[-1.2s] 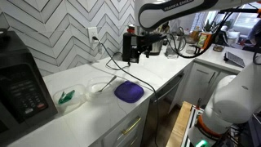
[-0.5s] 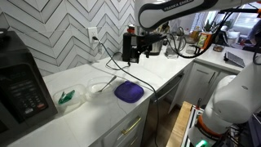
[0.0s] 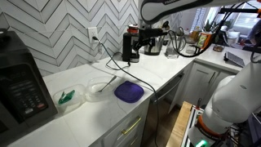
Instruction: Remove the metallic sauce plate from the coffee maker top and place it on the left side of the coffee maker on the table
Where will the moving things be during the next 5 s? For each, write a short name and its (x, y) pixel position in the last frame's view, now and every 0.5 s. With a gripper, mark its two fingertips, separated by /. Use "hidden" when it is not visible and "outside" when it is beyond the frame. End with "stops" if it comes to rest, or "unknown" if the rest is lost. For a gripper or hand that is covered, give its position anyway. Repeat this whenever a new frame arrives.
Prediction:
metallic foil sauce plate: (135, 26) (135, 26) (135, 26) (135, 26) (135, 26) (135, 26) (135, 26) (135, 26) (135, 26) (135, 25) (132, 20)
gripper: (149, 53)/(138, 55) (154, 39)/(142, 39) (156, 29)/(145, 26) (153, 30)/(142, 26) (149, 26)/(141, 20) (146, 27)/(140, 20) (146, 27)/(142, 19) (142, 30)/(138, 23) (138, 30)/(136, 26) (137, 29)/(137, 28) (136, 22)/(136, 22)

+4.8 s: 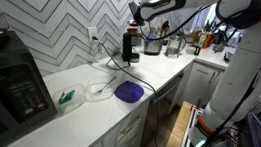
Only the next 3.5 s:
metallic foil sauce plate: (135, 23) (128, 16) (132, 28) (137, 40) (139, 51) (140, 56) (141, 60) (142, 64)
gripper: (137, 26)/(137, 25) (133, 19)/(133, 19) (141, 35)/(140, 34) (145, 44)/(144, 43) (147, 53)/(146, 53) (148, 58)/(148, 58) (147, 63)/(147, 63) (150, 68)/(150, 68)

